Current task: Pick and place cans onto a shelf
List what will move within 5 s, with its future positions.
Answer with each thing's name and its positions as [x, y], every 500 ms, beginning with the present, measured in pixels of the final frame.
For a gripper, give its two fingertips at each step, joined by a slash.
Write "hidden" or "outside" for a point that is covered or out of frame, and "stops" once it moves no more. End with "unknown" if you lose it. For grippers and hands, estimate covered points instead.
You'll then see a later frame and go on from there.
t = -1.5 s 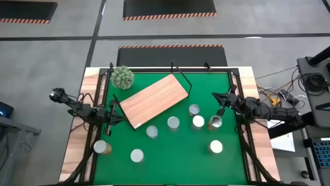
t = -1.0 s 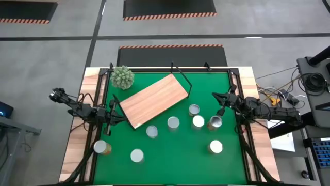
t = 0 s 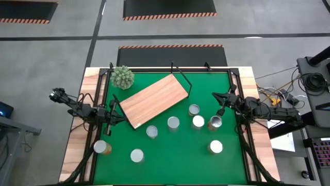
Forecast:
robot's left gripper: [127, 120]/[127, 120] [127, 120]/[127, 120] [127, 120]/[127, 120] [127, 120]/[127, 120] [110, 104]/[110, 104] [104, 100]/[104, 100] [115, 101]/[115, 101] [108, 129]/[108, 129] [101, 143]/[101, 143] [100, 146]/[102, 147] [94, 143]/[107, 145]
robot's right gripper: [210, 94]/[210, 94] [210, 94]/[210, 94] [210, 94]/[210, 94] [210, 94]/[210, 94] [211, 93]/[211, 93] [216, 88]/[216, 88] [217, 86]/[217, 86] stops

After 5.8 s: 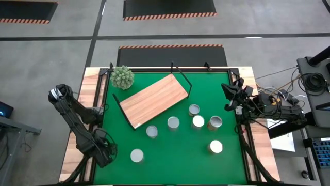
orange-labelled can: hidden hidden [137, 131] [144, 115] [154, 96] [143, 112] [145, 116] stops
robot's left gripper: [94, 146]/[107, 148] [96, 151]/[107, 154] [120, 134]/[128, 140] [137, 98]/[147, 106] [142, 90]/[151, 98] [133, 105]/[141, 112] [137, 107]/[143, 115] [136, 108]/[143, 116] [135, 107]/[143, 116] [140, 105]/[146, 113] [137, 110]/[137, 111]

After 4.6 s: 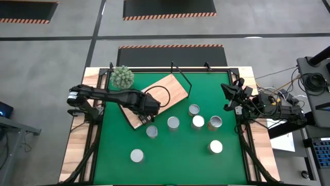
robot's left gripper: [139, 106]/[143, 112] [137, 111]/[137, 112] [135, 113]/[135, 113] [138, 115]/[138, 115] [146, 136]/[146, 136] [140, 156]/[140, 156] [134, 154]/[142, 158] [132, 151]/[143, 156] stops
robot's right gripper: [216, 86]/[216, 86] [216, 86]/[216, 86] [216, 86]/[216, 86] [216, 86]/[216, 86] [215, 93]/[215, 93] stops

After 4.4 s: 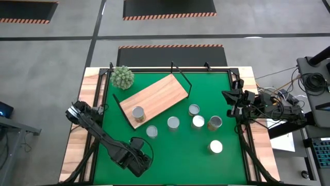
green-labelled can: hidden hidden hidden [156, 110] hidden hidden [132, 102] [131, 104] stops
robot's left gripper: [133, 150]/[144, 157] [134, 152]/[143, 157] [148, 137]/[158, 144] [148, 105]/[158, 111] [143, 87]/[152, 93] [127, 93]/[138, 97] [126, 98]/[136, 101] [125, 99]/[136, 102] [125, 99]/[136, 102] [125, 99]/[136, 102] [128, 100]/[139, 105]

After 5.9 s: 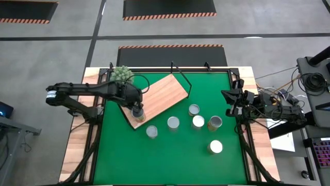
silver can: [173, 124] [173, 124] [173, 124] [173, 124] [173, 124] [173, 124] [173, 124] [173, 124] [171, 123] [167, 116] [160, 106]
robot's left gripper: [130, 103]/[132, 104] [148, 98]/[148, 98] [162, 132]/[162, 132] [159, 120]/[159, 120] [151, 117]/[151, 117] stops
robot's right gripper: [216, 92]/[216, 92] [216, 92]/[216, 92] [200, 101]/[200, 101] [187, 113]/[187, 113] [186, 119]/[186, 119] [178, 122]/[178, 118] [179, 127]/[179, 115] [173, 130]/[173, 118] [174, 128]/[173, 119] [169, 116]/[168, 106] [164, 109]/[162, 99]

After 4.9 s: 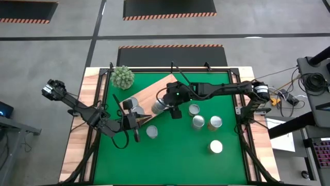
robot's right gripper: [163, 109]/[162, 99] [164, 109]/[163, 100] [163, 105]/[163, 95] [165, 102]/[165, 93] [171, 103]/[171, 98] [171, 99]/[171, 97] [167, 98]/[167, 97] [165, 103]/[165, 102] [165, 97]/[165, 96] [165, 101]/[165, 100] [161, 97]/[161, 96]

